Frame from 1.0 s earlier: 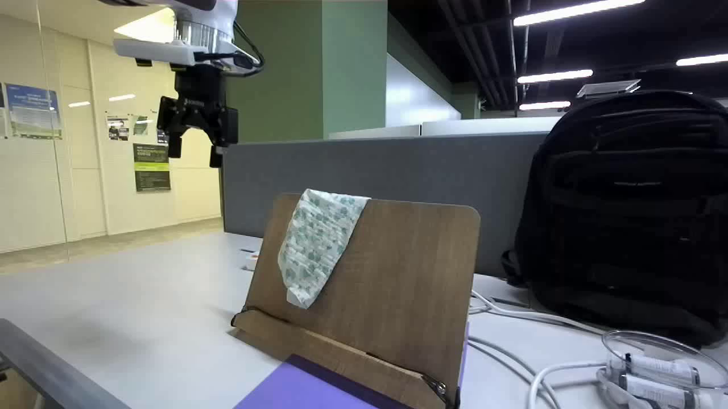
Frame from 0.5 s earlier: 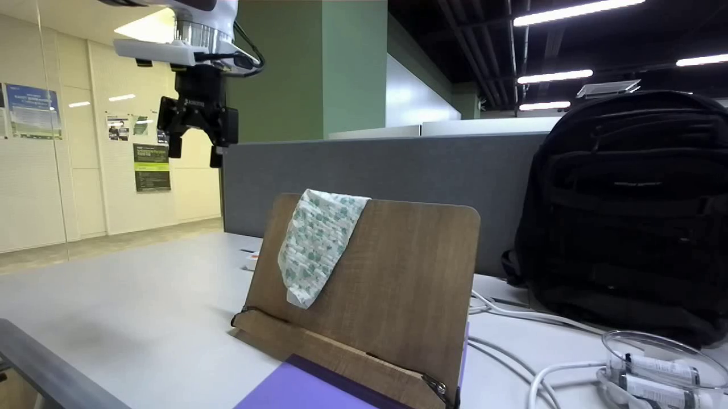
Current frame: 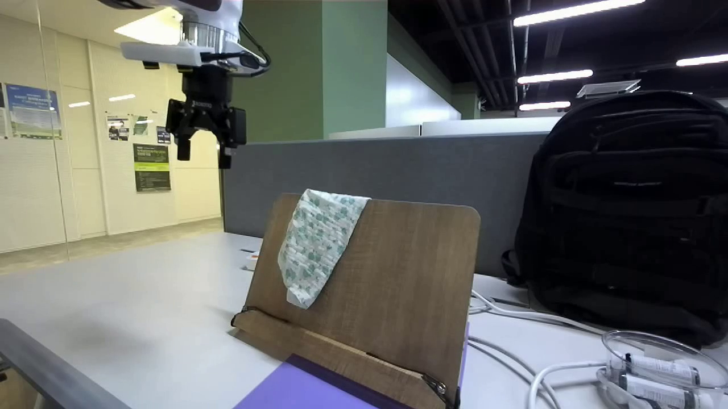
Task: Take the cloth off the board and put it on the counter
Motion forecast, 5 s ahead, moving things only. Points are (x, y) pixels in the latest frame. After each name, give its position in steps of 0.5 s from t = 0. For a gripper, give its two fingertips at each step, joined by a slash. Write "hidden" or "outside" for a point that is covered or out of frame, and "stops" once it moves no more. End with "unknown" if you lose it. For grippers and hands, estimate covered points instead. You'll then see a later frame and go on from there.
white cloth with green floral print: (317, 243) (317, 243) (317, 243) (317, 243) (317, 243) (311, 241) (298, 236) (273, 227) (249, 231) (228, 257) (215, 275)
gripper: (224, 169)/(186, 161) (276, 166)/(240, 165) (315, 163)/(280, 164) (335, 172)/(301, 172) (333, 188)/(299, 186) (327, 195)/(306, 194) (309, 193)/(305, 193) (280, 187)/(278, 187) (255, 192)/(253, 192) (233, 226)/(231, 225) (217, 239)/(208, 238)

